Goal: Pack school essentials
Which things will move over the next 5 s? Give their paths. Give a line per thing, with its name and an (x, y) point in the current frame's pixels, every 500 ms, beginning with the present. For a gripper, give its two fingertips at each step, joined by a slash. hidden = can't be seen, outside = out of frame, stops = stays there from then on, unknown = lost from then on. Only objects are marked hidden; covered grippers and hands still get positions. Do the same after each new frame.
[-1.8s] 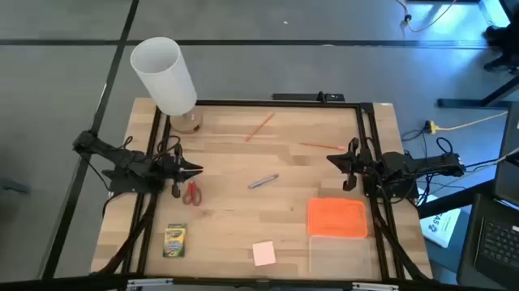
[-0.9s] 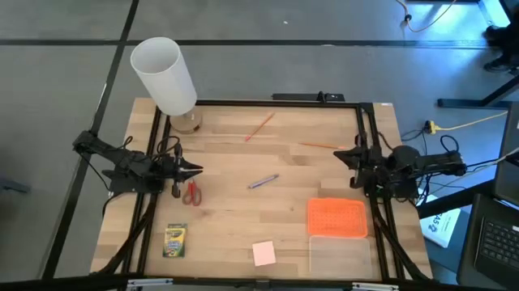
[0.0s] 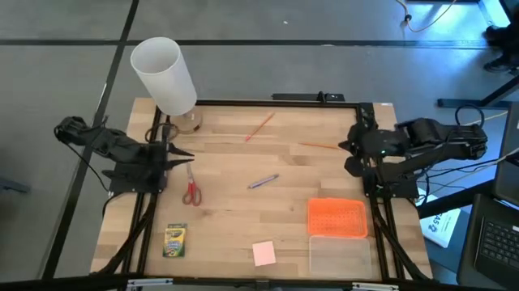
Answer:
robot's left gripper: (196, 156)/(196, 159) (212, 152)/(212, 155) stops
robot's right gripper: (339, 147)/(340, 147) (349, 158)/(349, 157) (341, 156)/(346, 150) (330, 156)/(336, 148) (332, 150)/(339, 143) (338, 151)/(344, 143) (338, 151)/(344, 144) (338, 154)/(343, 146) (337, 155)/(341, 149) stops

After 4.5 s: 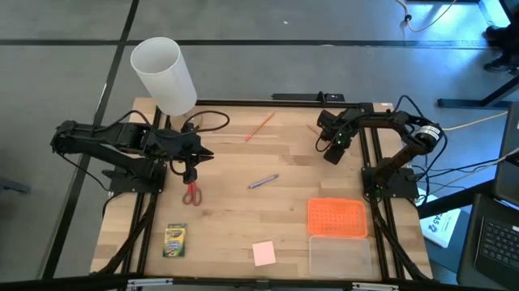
orange pencil: (325, 140) (325, 142) (326, 144) (326, 146) (329, 166) (331, 185) (338, 212) (343, 236) (341, 245) (337, 245) (333, 245)
robot's left gripper: (213, 155)/(214, 157) (213, 155)/(214, 157) (213, 155)/(214, 157) (213, 155)/(214, 157) (213, 155)/(214, 158) (213, 162)/(213, 165) (214, 163)/(214, 166) (228, 174)/(227, 177) (233, 177)/(233, 180) stops
robot's right gripper: (338, 154)/(340, 151) (339, 153)/(340, 152) (338, 155)/(339, 154) (338, 159)/(339, 157) (335, 162)/(336, 159) (343, 188)/(343, 185) (360, 217)/(360, 214) (365, 245)/(365, 242) (370, 249)/(369, 246) (365, 246)/(365, 243) (363, 245)/(363, 241)

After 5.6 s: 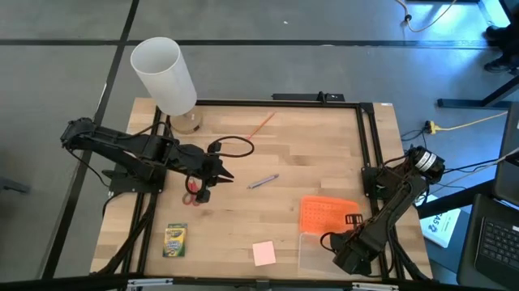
orange pencil: (327, 244) (321, 244) (319, 245) (319, 245) (319, 245) (319, 245) (319, 242) (316, 233) (316, 230) (314, 225) (313, 220)
clear pencil case with orange lid: (329, 235) (323, 235) (320, 235) (320, 235) (320, 235) (320, 235) (319, 232) (316, 223) (315, 221) (312, 215) (312, 211)
robot's right gripper: (354, 247)/(354, 243) (347, 246)/(347, 243) (344, 249)/(344, 246) (344, 249)/(344, 245) (344, 248)/(344, 245) (343, 250)/(343, 245) (339, 247)/(339, 240) (331, 230)/(332, 224) (320, 236)/(320, 230) (310, 224)/(311, 218) (309, 215)/(310, 209)

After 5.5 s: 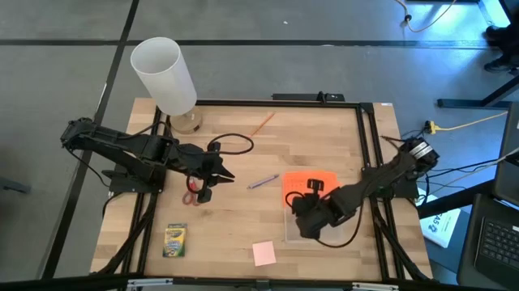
robot's left gripper: (234, 178)/(234, 181) (232, 175)/(232, 178) (224, 190)/(225, 192) (207, 195)/(208, 197) (196, 199)/(198, 200) stops
robot's right gripper: (300, 209)/(301, 203) (297, 200)/(298, 194) (298, 205)/(299, 199) (299, 208)/(300, 202) (282, 210)/(282, 203) stops

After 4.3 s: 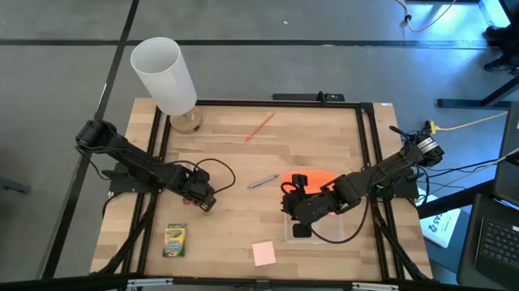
red-handled scissors: (193, 186) (197, 185) (202, 184) (215, 185) (235, 184) (254, 184) (262, 181) (264, 179) (265, 180) (267, 178) (270, 173)
robot's left gripper: (199, 196)/(203, 199) (197, 197)/(201, 201) (199, 199)/(199, 199) (211, 201)/(211, 201) (231, 200)/(231, 200) (241, 202)/(241, 202) (252, 196)/(252, 196) stops
robot's right gripper: (282, 210)/(282, 203) (282, 210)/(282, 203) (282, 211)/(282, 204) (288, 207)/(289, 201) (312, 192)/(314, 186) (333, 191)/(335, 186) (338, 197)/(341, 192) (350, 203)/(353, 198) (344, 206)/(348, 202) (341, 203)/(345, 200) (344, 207)/(348, 203)

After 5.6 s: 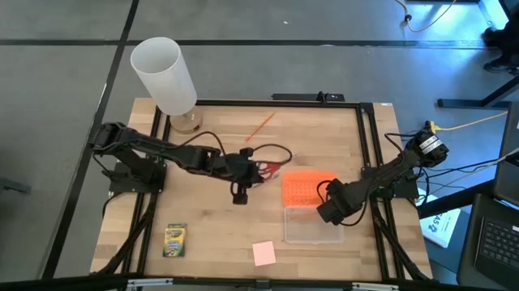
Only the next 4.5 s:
orange pencil: (313, 216) (309, 217) (302, 217) (292, 213) stops
clear pencil case with orange lid: (312, 206) (308, 208) (301, 207) (291, 204) stops
red-handled scissors: (273, 167) (273, 166) (273, 165) (269, 165) (268, 164) (278, 176) (282, 197) (284, 212) (285, 217) (288, 219)
robot's left gripper: (263, 180)/(263, 181) (262, 179)/(262, 179) (260, 179)/(260, 179) (257, 179)/(257, 180) (253, 180)/(253, 181) (265, 188)/(265, 189) (266, 210)/(266, 211) (271, 224)/(271, 224) (272, 228)/(272, 228) (272, 232)/(272, 232)
robot's right gripper: (348, 205)/(352, 202) (342, 211)/(345, 208) (330, 209)/(333, 206) (317, 203)/(321, 200) (317, 193)/(321, 190) (327, 186)/(331, 181) (333, 187)/(336, 182) stops

